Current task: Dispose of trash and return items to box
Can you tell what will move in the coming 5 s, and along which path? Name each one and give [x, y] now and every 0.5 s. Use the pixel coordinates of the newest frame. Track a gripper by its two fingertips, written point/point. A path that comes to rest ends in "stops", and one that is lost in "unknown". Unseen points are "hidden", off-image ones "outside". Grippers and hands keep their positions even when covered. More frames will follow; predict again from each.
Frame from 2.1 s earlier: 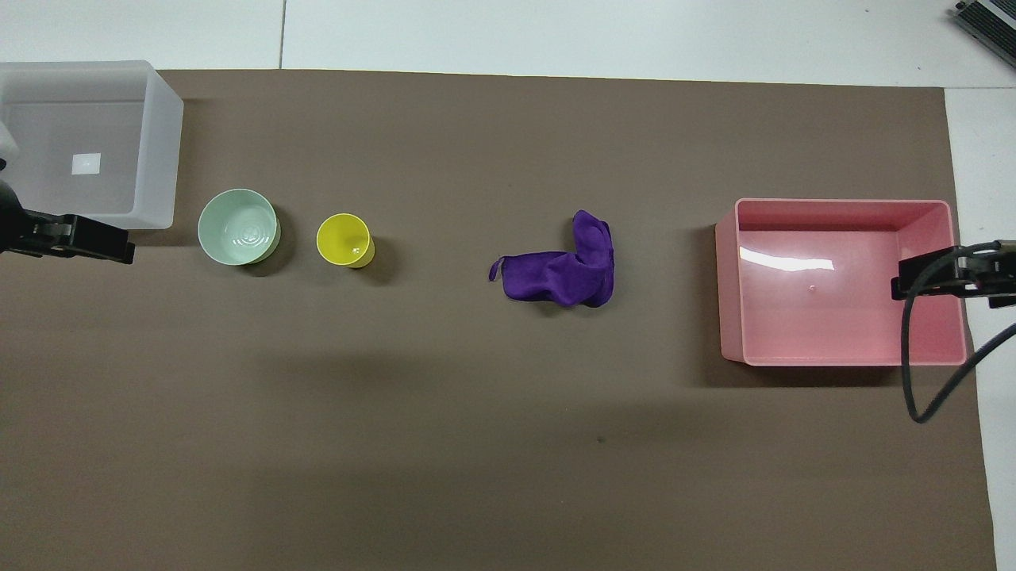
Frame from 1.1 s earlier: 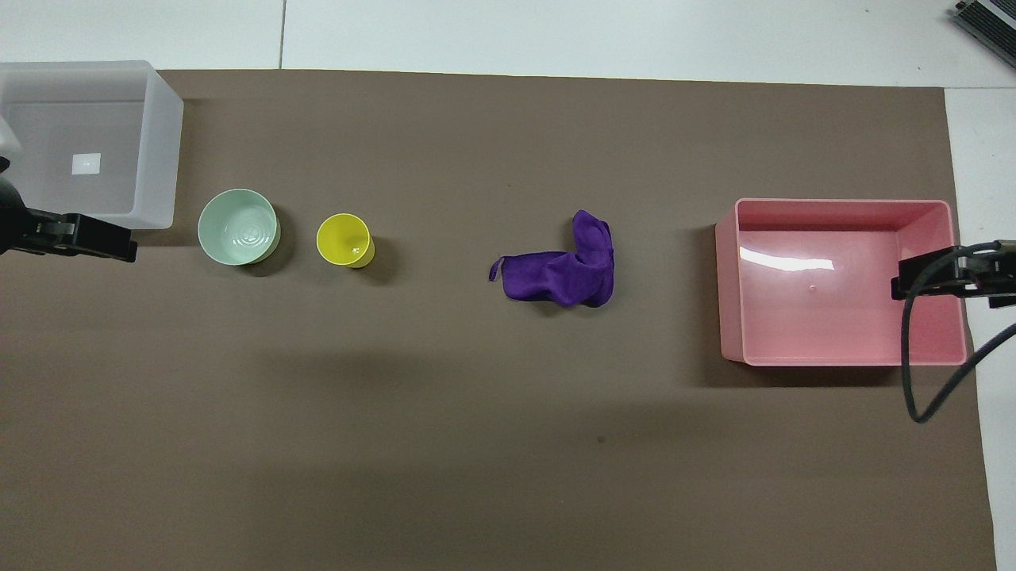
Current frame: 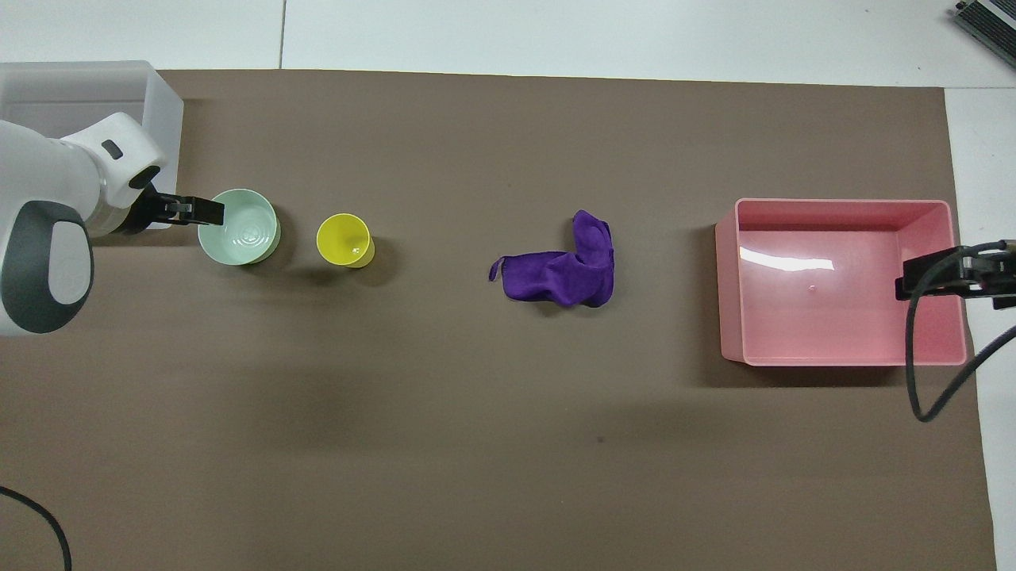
mint green bowl: [240, 227] [240, 227] [240, 227] [232, 203] [166, 146] [76, 122] [44, 124] [70, 142] [84, 155] stops
purple cloth: [560, 266] [560, 266] [560, 266] [560, 266] [558, 268] [559, 274] [614, 264] [744, 241] [871, 237] [889, 254] [845, 271]
robot's left gripper: [217, 213]/[153, 209] [240, 208]/[182, 206] [233, 220]/[197, 220] [212, 210]/[209, 210] [137, 140]/[135, 140] [25, 121]/[22, 121] [1, 131]/outside [41, 151]/[38, 151] [65, 145]/[39, 149] [104, 118]/[43, 121] [210, 157]/[144, 149]
robot's right gripper: [994, 299]/[903, 290] [937, 274]/[853, 272] [754, 266]/[687, 268] [642, 257]/[586, 253] [599, 270]/[548, 269] [581, 283]/[571, 282] [623, 265]/[617, 264] [762, 233]/[755, 231] [922, 229]/[914, 228] [924, 253]/[916, 253] [852, 275]/[845, 274]

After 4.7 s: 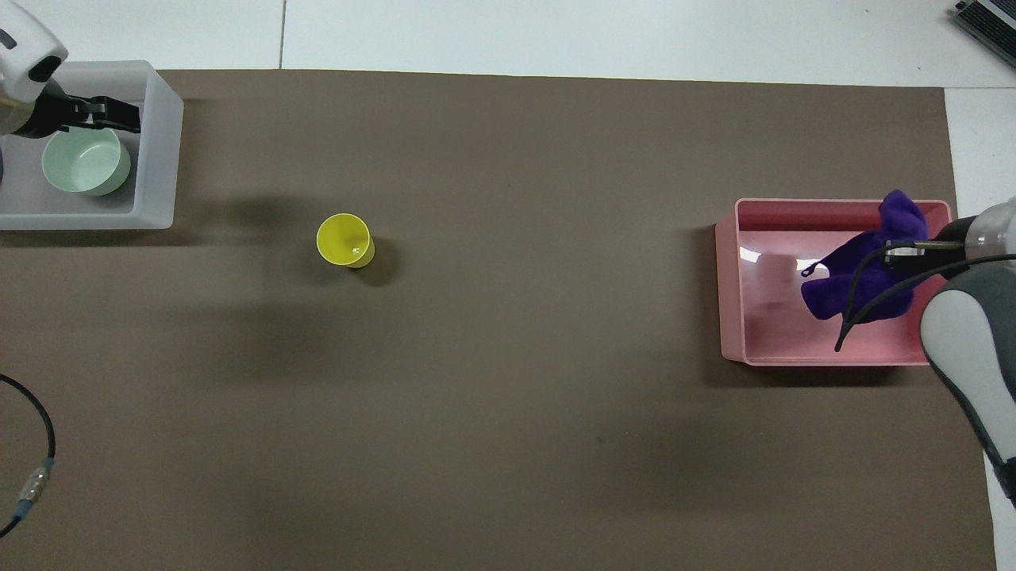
yellow cup: [345, 241] [345, 241] [345, 241] [345, 236] [285, 189] [152, 135] [56, 126] [57, 140] [69, 154] [62, 160] hidden
purple cloth: [865, 263] [832, 276] [818, 282] stops
robot's left gripper: [136, 120]/[69, 119] [260, 182]/[198, 170] [332, 222]/[278, 209] [337, 230]/[326, 228] [284, 196]/[282, 196] [129, 129]/[126, 129] [25, 125]/[22, 126] [27, 140]/[24, 141] [47, 146]/[29, 154] [57, 123]/outside [160, 162]/[91, 151]
robot's right gripper: [891, 263]/[884, 262] [838, 280]/[831, 280] [850, 279]/[808, 276] [860, 255]/[795, 246] [960, 259]/[876, 246] outside/[935, 256] [1008, 289]/[915, 276] [1007, 295]/[915, 285] [1011, 296]/[918, 286] stops

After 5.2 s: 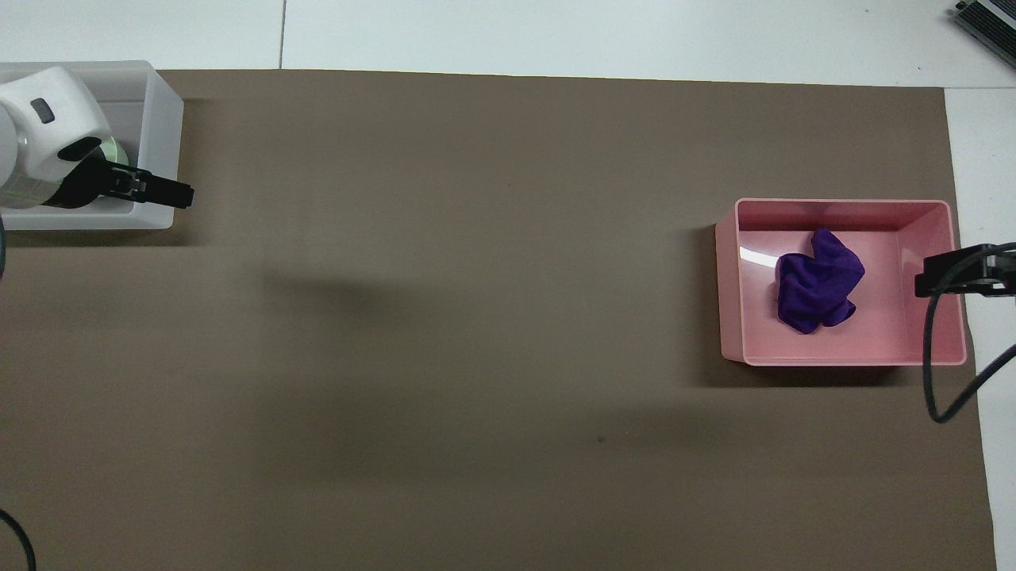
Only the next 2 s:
robot's left gripper: [186, 189]/[117, 174] [147, 227]/[67, 205] [124, 248]/[43, 227] [121, 253]/[40, 233] [124, 258]/[43, 238]

